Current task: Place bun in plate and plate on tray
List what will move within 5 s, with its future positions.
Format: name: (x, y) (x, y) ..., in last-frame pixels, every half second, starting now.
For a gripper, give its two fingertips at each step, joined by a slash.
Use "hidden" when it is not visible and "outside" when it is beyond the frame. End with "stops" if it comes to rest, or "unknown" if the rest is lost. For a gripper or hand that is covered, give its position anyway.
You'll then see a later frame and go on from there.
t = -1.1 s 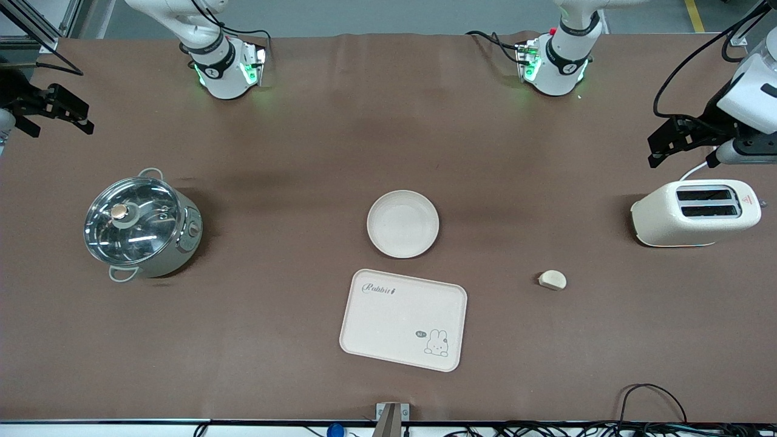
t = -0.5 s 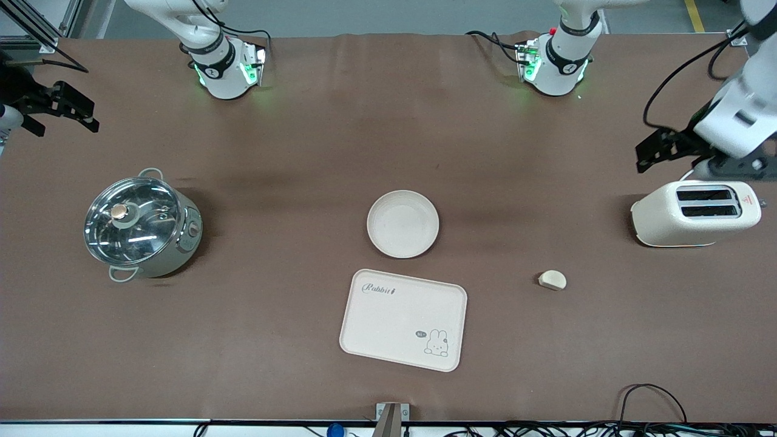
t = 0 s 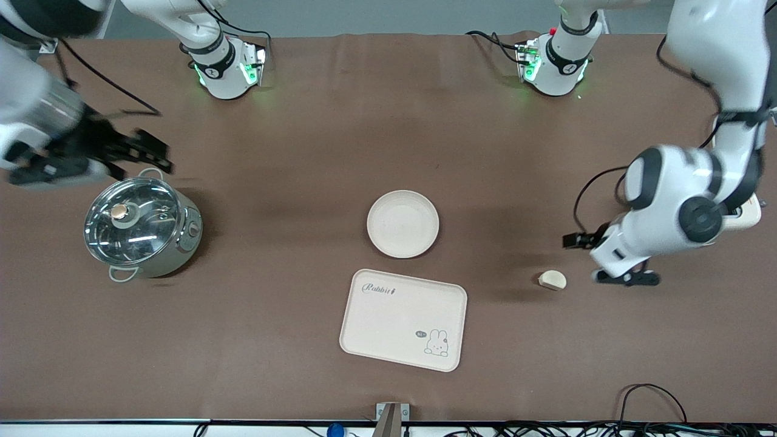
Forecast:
small white bun: (552, 280) (552, 280) (552, 280) (543, 277) (484, 256) (449, 245) (414, 233) (411, 237) (419, 245) (427, 253) (415, 298)
round cream plate: (403, 223) (403, 223) (403, 223) (403, 223) (403, 223) (403, 223) (403, 223) (408, 231) (415, 241) (422, 251) (409, 297)
robot's left gripper: (567, 246)/(603, 247) (535, 271)/(566, 274) (540, 278)/(560, 279) (541, 280)/(545, 280) (464, 249)/(468, 248) (405, 230)/(409, 229) (392, 229)/(412, 220) (459, 257)/(493, 255) (590, 244)/(635, 247) (643, 174)/(698, 173) (647, 179)/(700, 179)
robot's right gripper: (127, 177)/(170, 170) (260, 237)/(295, 237) (339, 233)/(371, 232) (356, 220)/(386, 218) (354, 221)/(383, 220) (355, 219)/(383, 218) (363, 220)/(376, 220) (369, 221)/(372, 221) (373, 222)/(375, 222) (385, 241)/(387, 241) (373, 288)/(375, 289)

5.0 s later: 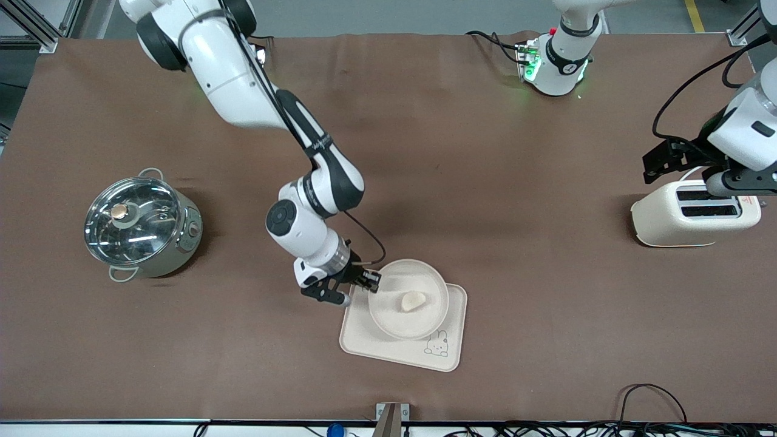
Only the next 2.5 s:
small white bun: (414, 300) (404, 320) stops
round cream plate: (408, 299) (399, 319) stops
robot's left gripper: (648, 179)/(701, 179) (664, 179)/(719, 176) (669, 179)/(723, 177) (664, 187)/(719, 186) (676, 187)/(732, 187) (675, 187)/(731, 187)
robot's right gripper: (373, 290)/(375, 290) (364, 309)/(366, 310) (367, 298)/(384, 303) (272, 258)/(307, 262) (111, 195)/(157, 193) (18, 138)/(72, 139)

